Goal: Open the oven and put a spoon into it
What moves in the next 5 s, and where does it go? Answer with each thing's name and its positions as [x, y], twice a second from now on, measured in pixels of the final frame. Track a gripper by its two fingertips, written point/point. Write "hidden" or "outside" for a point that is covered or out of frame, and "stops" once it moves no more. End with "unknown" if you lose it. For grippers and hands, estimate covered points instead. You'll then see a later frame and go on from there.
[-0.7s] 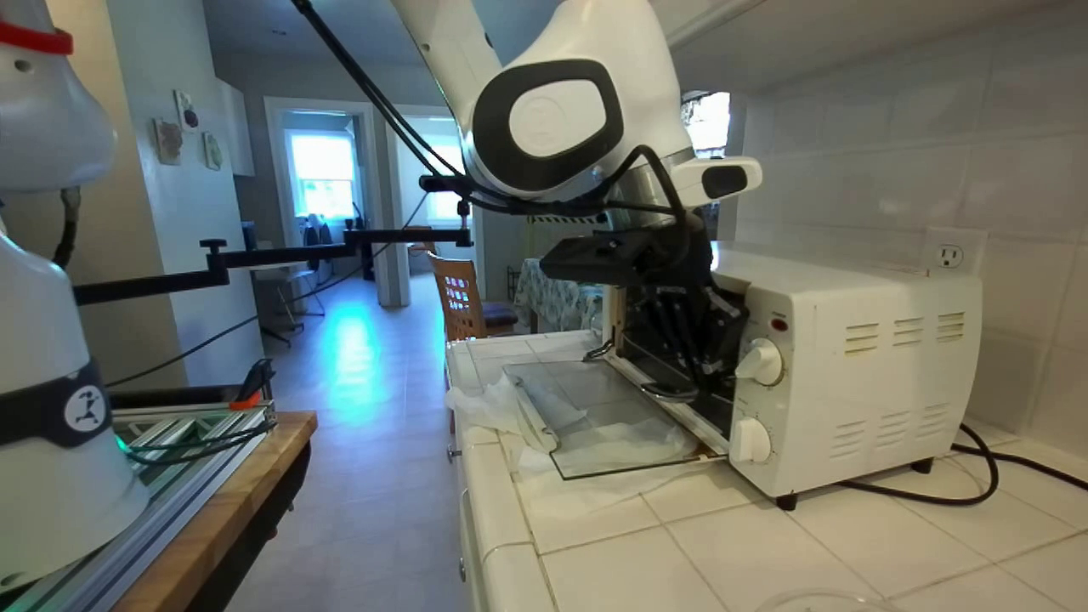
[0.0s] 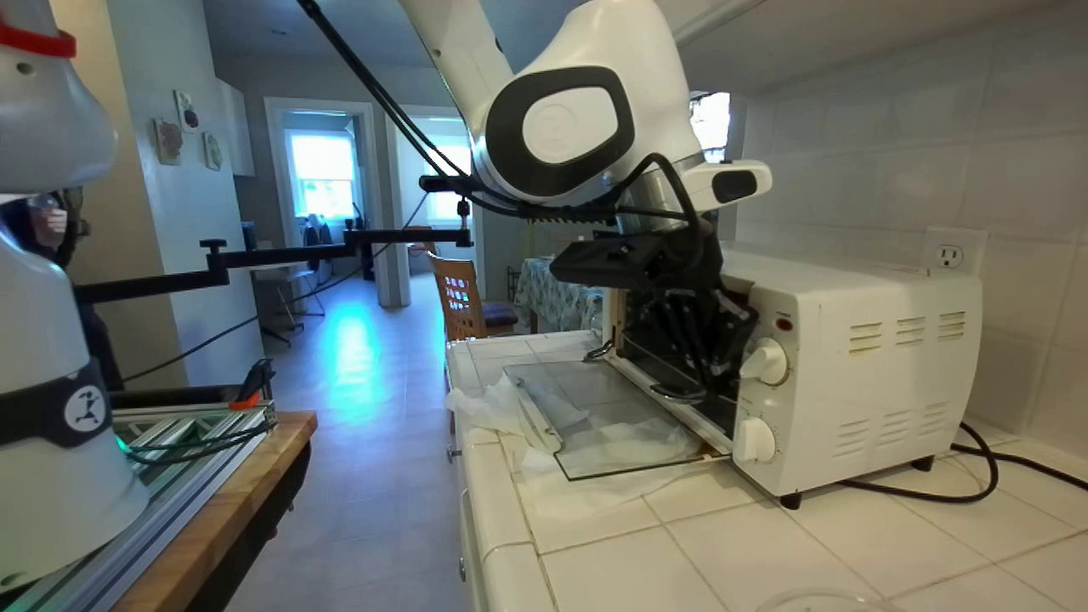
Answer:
metal spoon: [683, 396] [686, 395] [689, 393] [697, 391] [707, 388] [710, 389] [711, 389] [713, 387] stops
gripper: [719, 390]/[713, 389] [712, 374]/[706, 372] [715, 380]/[709, 377] [729, 384]/[723, 382] [739, 371]/[733, 370] [737, 372]/[731, 371] [739, 377]/[732, 376] [739, 370]/[733, 370] [739, 366]/[733, 365] [750, 369]/[727, 369] [761, 363]/[704, 363]

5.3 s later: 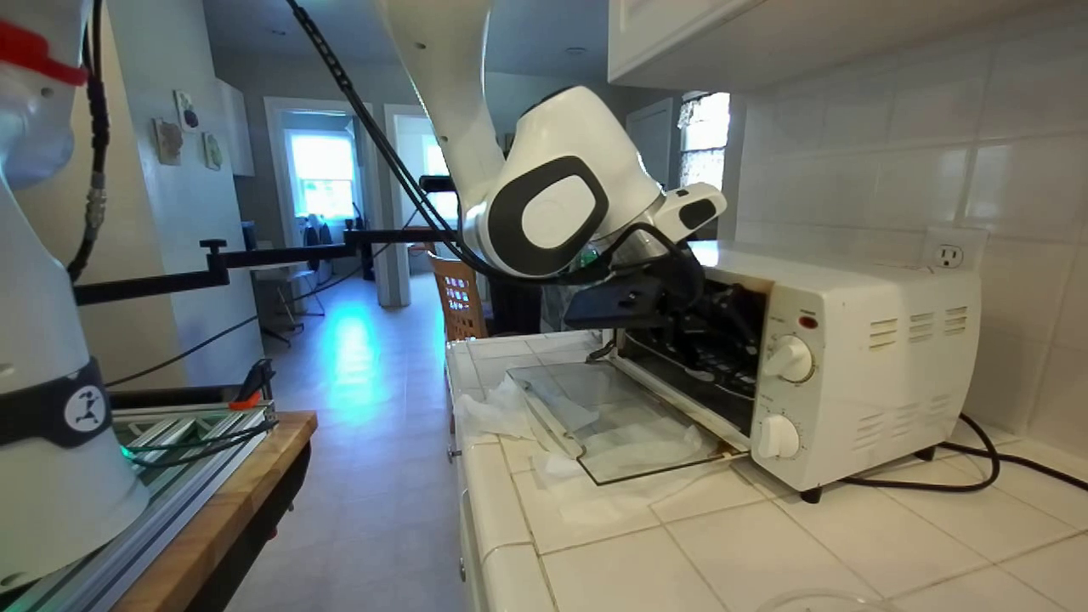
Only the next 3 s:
gripper: [756, 363]/[694, 362] [759, 353]/[698, 353] [727, 352]/[671, 350] [697, 355]/[643, 352] [679, 360]/[631, 351] [614, 376]/[586, 353] [571, 362]/[552, 334]

